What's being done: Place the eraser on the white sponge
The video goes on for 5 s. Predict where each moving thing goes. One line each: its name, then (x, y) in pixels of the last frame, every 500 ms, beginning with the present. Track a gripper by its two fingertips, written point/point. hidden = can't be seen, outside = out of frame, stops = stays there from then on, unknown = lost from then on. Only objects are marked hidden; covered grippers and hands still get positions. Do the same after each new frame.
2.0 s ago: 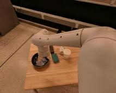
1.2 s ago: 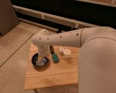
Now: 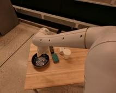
robot's right gripper: (39, 57)/(50, 55) (36, 61)/(47, 57) (38, 60)/(49, 56) (47, 52)/(57, 50) (51, 48)/(60, 47) (51, 47)/(61, 47) (52, 44)/(61, 45) (49, 46)/(57, 46) (48, 46)/(56, 46) (47, 48)/(55, 48) (47, 50)/(55, 50)

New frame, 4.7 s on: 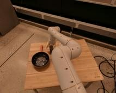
black eraser: (52, 49) (52, 49) (51, 49) (52, 44) (53, 37) (51, 41) (53, 47) (55, 52) (55, 52) (54, 54) (54, 56)
robot's right gripper: (47, 49)/(55, 49) (47, 51)/(55, 50) (49, 51)/(52, 50) (51, 44)/(52, 44) (53, 36)/(54, 36) (49, 42)/(49, 42) (54, 48)/(55, 48) (55, 52)/(56, 52) (55, 52)/(55, 52) (54, 53)/(55, 53) (54, 56)/(54, 56)

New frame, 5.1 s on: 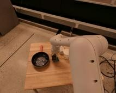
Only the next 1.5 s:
robot's right gripper: (54, 56)/(55, 56) (55, 58)/(55, 58) (52, 58)/(58, 58) (50, 58)/(61, 58)

